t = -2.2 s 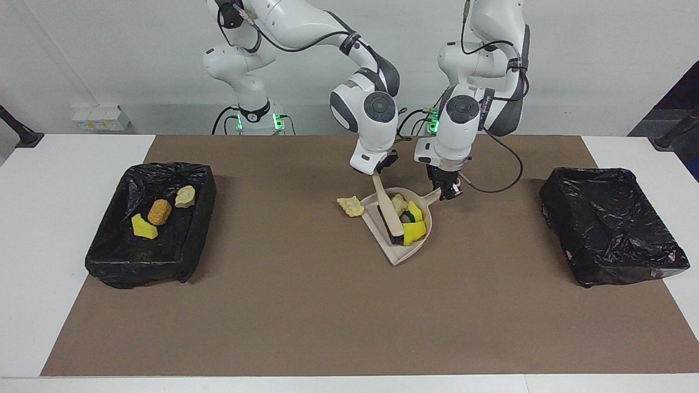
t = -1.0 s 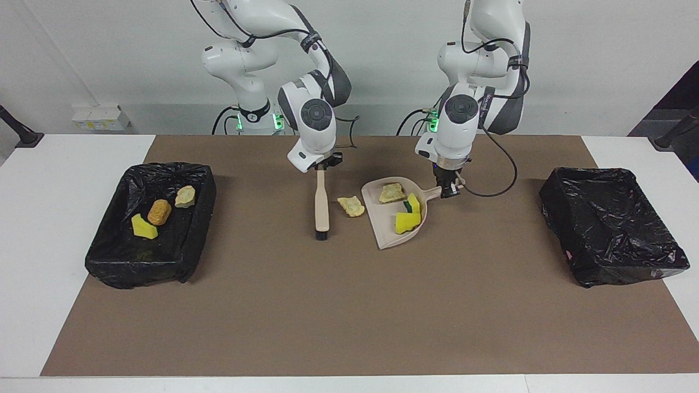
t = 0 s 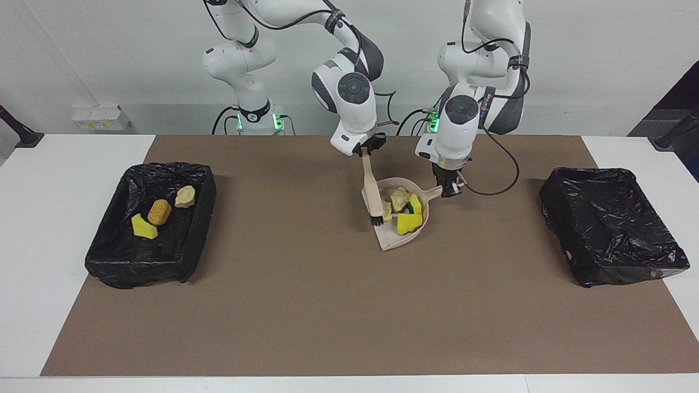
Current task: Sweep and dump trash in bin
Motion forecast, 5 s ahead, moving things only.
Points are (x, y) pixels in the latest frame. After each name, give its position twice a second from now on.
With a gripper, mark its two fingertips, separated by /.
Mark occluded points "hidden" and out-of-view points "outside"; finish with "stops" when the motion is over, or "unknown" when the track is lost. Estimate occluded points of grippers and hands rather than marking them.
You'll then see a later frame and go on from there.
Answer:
beige hand brush: (371, 189) (367, 186) (371, 175) (380, 162) stops
beige dustpan: (398, 213) (405, 218) (441, 219) (495, 214) (575, 205) (635, 188) (656, 184) (658, 193) (664, 190) (659, 191) (610, 202)
tan and orange food scrap: (383, 210) (388, 217) (421, 220) (477, 220) (559, 214) (612, 197) (630, 189) (612, 205) (590, 226) stops
pale yellow food scrap: (400, 199) (403, 203) (434, 204) (485, 200) (558, 192) (615, 177) (639, 172) (624, 184) (598, 195) (602, 198) hidden
yellow and green sponge piece: (413, 204) (418, 208) (453, 206) (508, 198) (583, 186) (643, 170) (673, 166) (650, 186) (618, 200) (626, 202) hidden
yellow sponge piece: (408, 223) (415, 227) (454, 226) (513, 219) (592, 207) (653, 191) (680, 188) (656, 208) (622, 222) (629, 224) hidden
robot's left gripper: (440, 189)/(444, 196) (442, 189)/(447, 197) (459, 190)/(467, 197) (506, 175)/(516, 181) (580, 153)/(591, 157) (638, 138)/(651, 141) outside outside outside outside (642, 146)/(656, 151)
robot's right gripper: (361, 155)/(369, 154) (357, 152)/(365, 151) (358, 138)/(366, 136) (370, 124)/(377, 123) (379, 135)/(386, 135) (378, 136)/(385, 135) (375, 138)/(385, 137) (370, 151)/(389, 151) (307, 169)/(335, 176) (233, 163)/(262, 174) (199, 145)/(230, 156)

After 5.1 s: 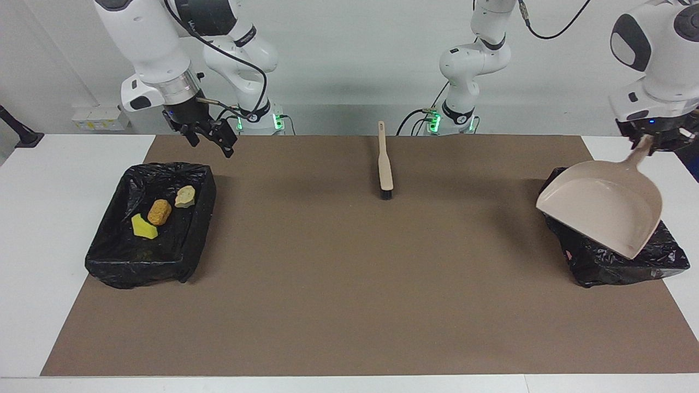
beige dustpan: (603, 203) (550, 217) (475, 226) (408, 259) (389, 266) (382, 266) stops
robot's left gripper: (619, 150)/(633, 154) (497, 168)/(510, 169) (413, 198)/(424, 198) (388, 216)/(399, 216) (376, 221)/(385, 222) (372, 221)/(394, 222) (416, 213)/(448, 212) (481, 182)/(515, 182) (517, 173)/(551, 173) (528, 171)/(563, 169) (537, 166)/(573, 164)
robot's right gripper: (193, 144)/(226, 153) (168, 132)/(204, 141) (167, 132)/(204, 140) (171, 125)/(209, 132) (175, 125)/(212, 132) stops

